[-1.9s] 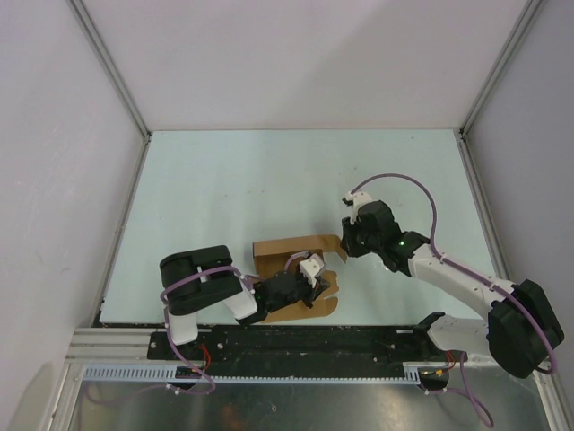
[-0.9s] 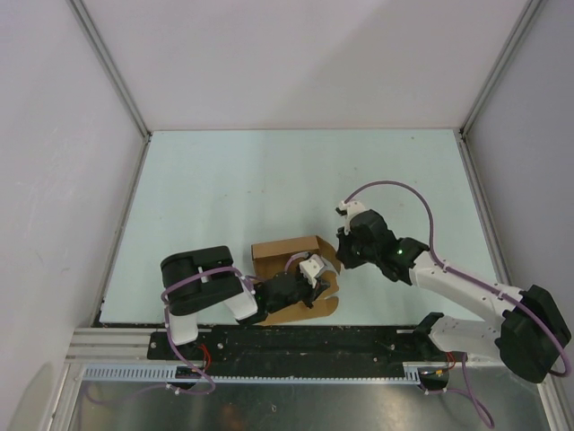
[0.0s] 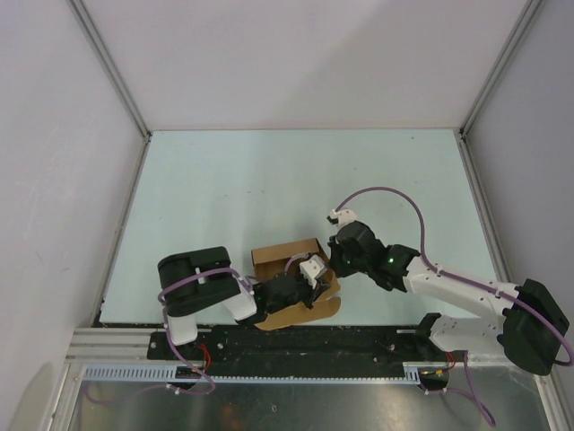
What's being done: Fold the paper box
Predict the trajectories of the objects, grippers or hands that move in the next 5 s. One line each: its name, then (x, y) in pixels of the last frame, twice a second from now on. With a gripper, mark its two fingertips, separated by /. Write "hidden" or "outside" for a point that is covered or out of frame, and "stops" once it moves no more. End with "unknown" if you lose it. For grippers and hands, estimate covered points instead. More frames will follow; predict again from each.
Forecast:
robot's left gripper: (331, 284)/(331, 284) (327, 280)/(327, 280) (301, 252)/(305, 257) (286, 250)/(289, 252) stops
robot's right gripper: (331, 264)/(331, 264) (333, 263)/(333, 263) (332, 263)/(332, 263) (331, 263)/(331, 263) (330, 264)/(330, 264) (320, 266)/(326, 264) (312, 267)/(321, 263) (315, 264)/(324, 260) (337, 259)/(348, 255) (326, 274)/(339, 265) (319, 264)/(331, 255)

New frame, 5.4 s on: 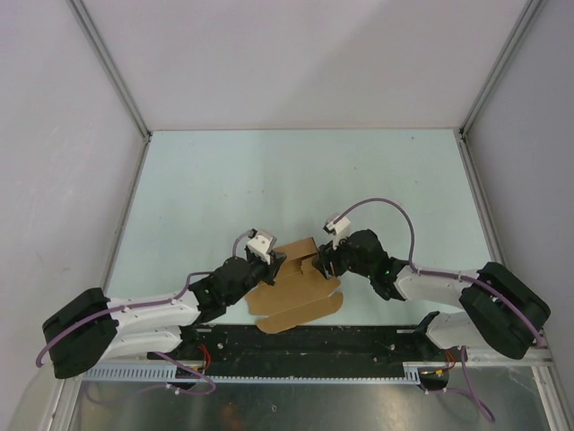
robot's right gripper: (313, 263)/(325, 253) (308, 264)/(319, 254) (305, 263)/(315, 253) (302, 261)/(310, 253) (303, 256)/(307, 253) (304, 254)/(306, 252) (303, 254)/(304, 253) (303, 254)/(307, 251) (300, 254)/(303, 252) (300, 253)/(300, 253) (295, 255)/(302, 249)

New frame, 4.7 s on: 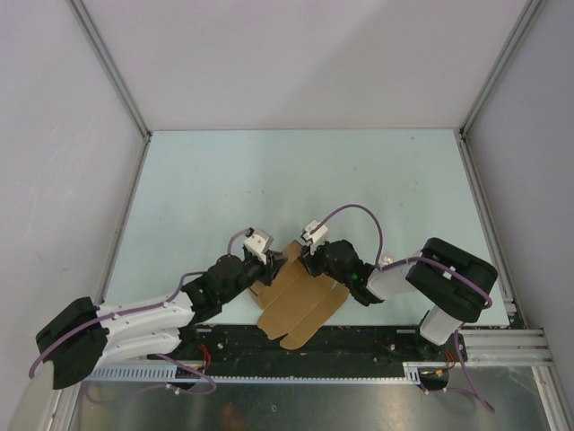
robot's left gripper: (282, 253)/(286, 256) (284, 258)/(287, 261) (283, 259)/(286, 260) (278, 255)/(284, 260) (275, 252)/(283, 257) (265, 253)/(273, 258) (263, 258)/(271, 263) stops
robot's right gripper: (298, 255)/(302, 251) (296, 255)/(302, 249) (297, 254)/(305, 247) (305, 246)/(317, 237) (328, 272)/(344, 276) (345, 282)/(361, 288) (353, 280)/(365, 283) (340, 284)/(350, 284) (342, 279)/(353, 280) (375, 256)/(391, 263) (391, 258)/(406, 267)

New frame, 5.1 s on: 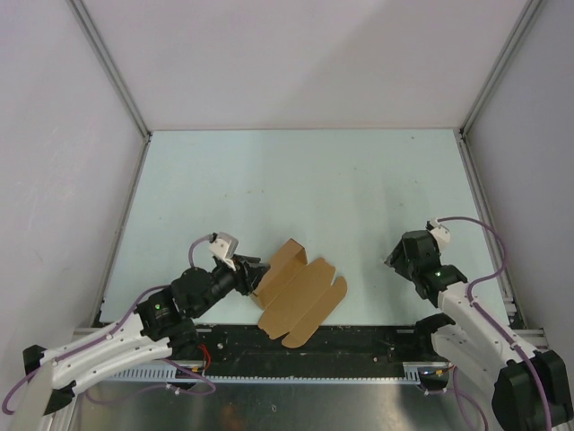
brown cardboard box: (297, 293) (297, 293) (297, 293) (297, 293) (297, 293) (296, 292) (298, 286) (307, 273) (316, 259) stops
robot's left gripper: (261, 259)/(269, 264) (260, 259)/(269, 264) (260, 260)/(268, 265) (260, 260)/(268, 264) (260, 259)/(268, 264) (260, 259)/(268, 264) (259, 259)/(268, 264) (258, 260)/(266, 263) (266, 283)/(277, 285) (272, 288)/(283, 289) (268, 292)/(281, 291)
robot's right gripper: (390, 257)/(406, 267) (361, 263)/(374, 269) (340, 279)/(351, 280) (335, 280)/(343, 280) (335, 282)/(340, 283) (339, 287)/(343, 287) (339, 286)/(339, 286) (355, 268)/(355, 268) (356, 282)/(356, 282) (357, 283)/(357, 283) (354, 280)/(363, 283)

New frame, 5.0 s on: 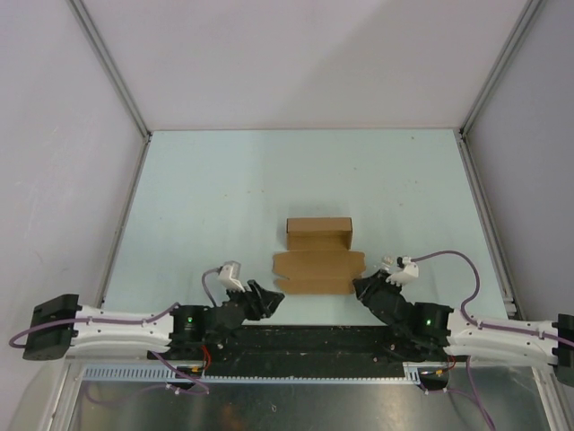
robot's left gripper: (270, 294)/(282, 293) (254, 272)/(269, 268) (262, 270)/(276, 269) (270, 269)/(282, 268) (267, 268)/(280, 266) (273, 265)/(286, 263) (278, 263)/(288, 261) (285, 264)/(287, 264) stops
robot's right gripper: (355, 280)/(360, 282) (369, 264)/(385, 273) (363, 260)/(375, 266) (359, 262)/(368, 267) (360, 263)/(366, 266) (360, 264)/(361, 264) (359, 262)/(359, 262) (359, 262)/(359, 262) (356, 260)/(356, 260) (347, 258)/(347, 258) (341, 258)/(341, 258)

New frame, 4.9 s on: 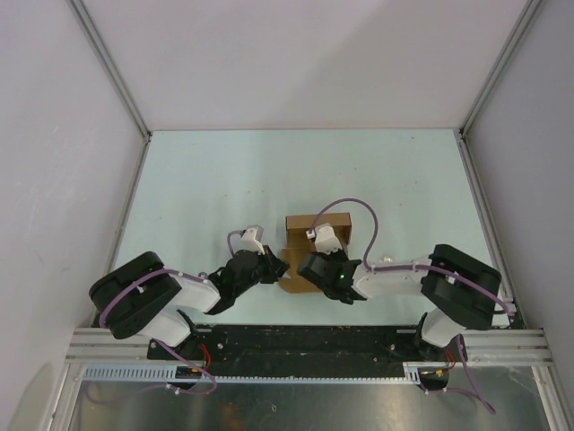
robot's left gripper: (288, 264)/(288, 264) (288, 265)/(290, 265) (287, 266)/(288, 266) (286, 258)/(287, 258) (281, 257)/(283, 258) (281, 259)/(283, 260) (282, 260)/(284, 260) (275, 255)/(289, 257) (280, 254)/(285, 254) (284, 255)/(284, 255) (290, 254)/(290, 254)
robot's right gripper: (341, 258)/(341, 258) (340, 258)/(340, 258) (337, 260)/(339, 259) (327, 261)/(341, 257) (333, 255)/(349, 253) (343, 260)/(362, 262) (348, 264)/(353, 265) (348, 263)/(348, 263) stops

